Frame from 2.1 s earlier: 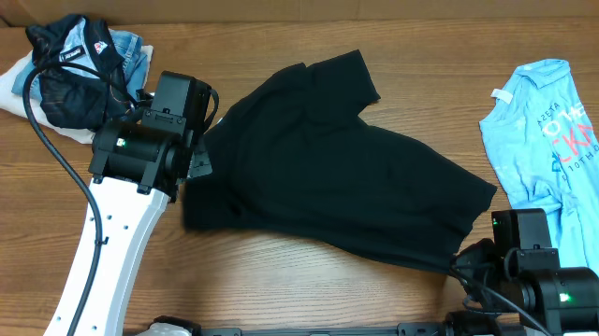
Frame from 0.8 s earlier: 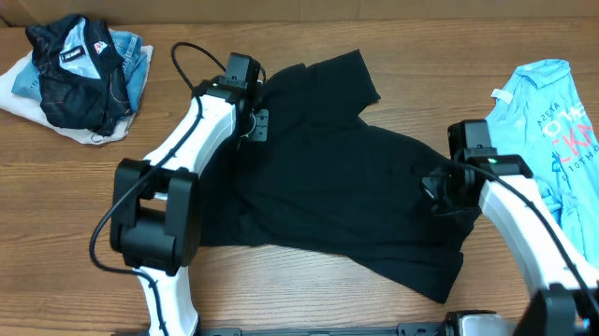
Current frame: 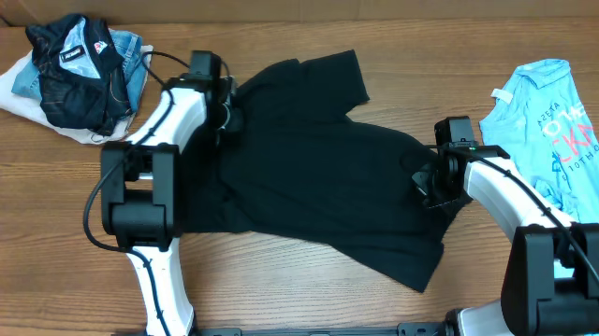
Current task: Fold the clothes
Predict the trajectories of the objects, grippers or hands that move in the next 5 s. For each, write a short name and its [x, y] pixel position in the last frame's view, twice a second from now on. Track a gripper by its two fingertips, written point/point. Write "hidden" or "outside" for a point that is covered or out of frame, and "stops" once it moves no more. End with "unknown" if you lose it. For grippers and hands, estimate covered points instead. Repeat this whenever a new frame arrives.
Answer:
black t-shirt: [311, 174] [277, 164] [273, 162] [275, 162] [275, 162] [275, 162] [277, 159] [282, 150] [288, 143] [299, 142] [299, 142]
robot's left gripper: [234, 131]/[235, 131] [187, 134]/[187, 134] [181, 148]/[181, 148] [190, 151]/[190, 151] [193, 150]/[193, 150] [193, 150]/[193, 150] [193, 150]/[193, 150] [197, 144]/[197, 144] [206, 136]/[212, 132] [221, 141]/[234, 134] [192, 139]/[234, 121]
robot's right gripper: [421, 194]/[426, 199] [414, 181]/[421, 187] [412, 151]/[417, 155] [428, 130]/[428, 131] [433, 117]/[433, 117] [392, 150]/[392, 151] [390, 151]/[390, 151] [391, 117]/[391, 118] [411, 96]/[413, 97] [455, 87]/[465, 94] [442, 21]/[479, 52]

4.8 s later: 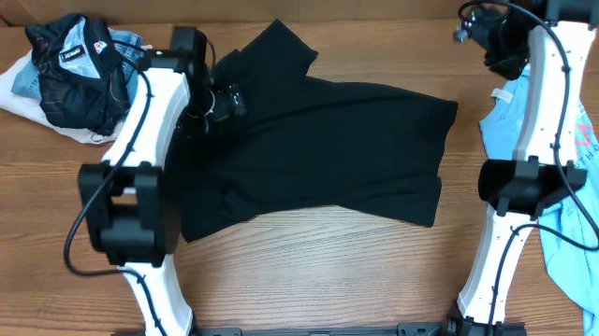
black t-shirt: [299, 142] [299, 142] [299, 142] [299, 142] [299, 142] [299, 142] [299, 142] [299, 142] [299, 142] [303, 146] [308, 153]
robot's left gripper: [202, 132]/[241, 114] [183, 142]/[227, 127] [166, 150]/[214, 135] [201, 196]/[246, 182] [219, 215]/[252, 197] [227, 196]/[242, 186] [233, 191]/[233, 191] [233, 192]/[233, 192] [233, 192]/[233, 192] [219, 211]/[220, 211] [209, 219]/[209, 219]
robot's right gripper: [451, 39]/[488, 67] [458, 12]/[499, 46] [487, 119]/[538, 157] [438, 176]/[480, 206] [432, 167]/[472, 196] [430, 168]/[468, 195] [421, 166]/[451, 190] [416, 175]/[438, 193] [425, 183]/[429, 186] [442, 203]/[442, 204] [454, 227]/[458, 230]

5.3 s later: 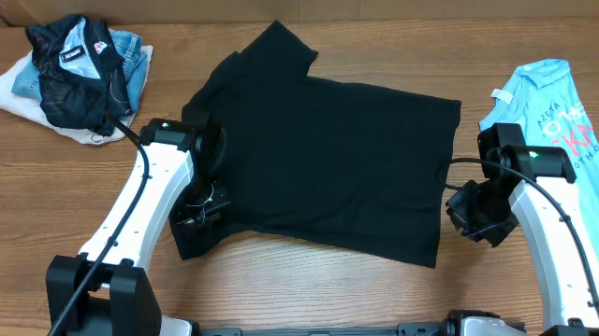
black t-shirt: [311, 159] [311, 159] [311, 159] [311, 159] [311, 159] [311, 153] [312, 146] stops
robot's left gripper: [207, 224]/[207, 224] [210, 220]/[210, 220] [210, 219]/[211, 219] [210, 219]/[211, 219] [209, 225]/[209, 225] [218, 186]/[218, 186] [225, 143]/[225, 143] [230, 126]/[234, 125] [189, 164]/[233, 156] [168, 181]/[210, 168] [178, 181]/[218, 170]
robot's right gripper: [459, 231]/[463, 234] [443, 239]/[456, 251] [416, 237]/[437, 260] [418, 251]/[429, 262] [425, 267]/[425, 267] [428, 233]/[429, 234] [438, 211]/[439, 212] [449, 205]/[450, 206] [444, 179]/[474, 216] [424, 179]/[457, 212] [423, 178]/[457, 210]

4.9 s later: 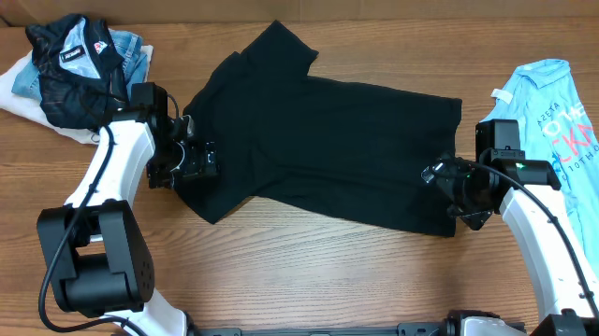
black t-shirt: [313, 142] [313, 142] [313, 142] [313, 142] [313, 141] [313, 139] [313, 137] [313, 137] [313, 137] [319, 140] [333, 148]
robot's left gripper: [178, 182]/[218, 171] [187, 187]/[223, 176] [189, 180]/[218, 171] [200, 181]/[224, 173] [215, 179]/[223, 176] [206, 134]/[206, 134] [182, 129]/[221, 124] [204, 157]/[204, 156] [215, 172]/[217, 171] [205, 158]/[208, 157] [194, 155]/[197, 154]
robot's right gripper: [423, 178]/[457, 210] [423, 178]/[457, 210] [423, 176]/[457, 207] [423, 175]/[457, 207] [423, 175]/[457, 206] [424, 177]/[456, 205] [425, 180]/[455, 208] [432, 199]/[434, 200] [417, 210]/[419, 212] [420, 212]/[420, 212] [458, 221]/[458, 221]

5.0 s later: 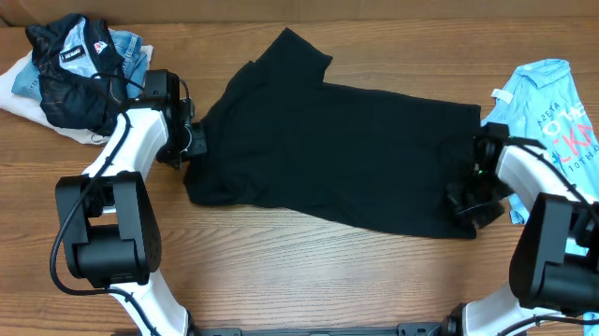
robot's left gripper: [194, 155]/[197, 154] [189, 150]/[202, 147] [203, 151]/[237, 145] [214, 154]/[231, 151] [216, 152]/[223, 151] [214, 149]/[214, 149] [210, 125]/[211, 125] [207, 110]/[214, 110] [200, 126]/[212, 124] [245, 157]/[246, 157] [225, 175]/[229, 173]
robot's right gripper: [458, 221]/[458, 221] [476, 183]/[482, 188] [435, 169]/[451, 182] [417, 165]/[434, 177] [419, 164]/[436, 175] [419, 167]/[436, 179] [419, 167]/[436, 179] [419, 166]/[436, 177] [419, 168]/[436, 179] [419, 169]/[436, 179] [415, 186]/[433, 196]

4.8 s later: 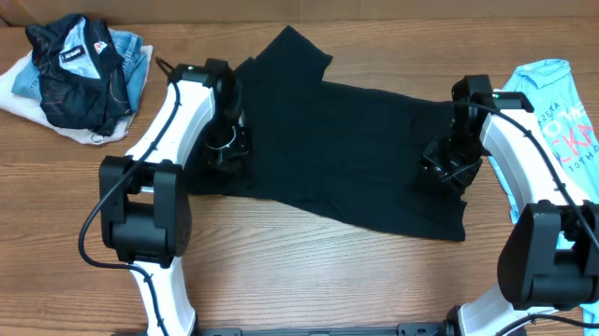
black t-shirt: [328, 145] [327, 146] [314, 152] [303, 159] [297, 162] stops
robot's left gripper: [237, 171]/[239, 171] [212, 180]/[217, 179] [199, 189]/[205, 187] [188, 206]/[192, 203] [175, 210]/[180, 208] [157, 139]/[199, 120] [234, 75]/[274, 72] [251, 65]/[287, 70] [264, 70]/[295, 79] [265, 68]/[294, 77] [266, 74]/[291, 82]
robot's right gripper: [420, 175]/[437, 186] [405, 215]/[420, 223] [404, 227]/[420, 236] [418, 226]/[432, 237] [449, 210]/[462, 220] [439, 113]/[476, 141] [437, 95]/[474, 121] [426, 118]/[463, 141] [420, 134]/[456, 155] stops

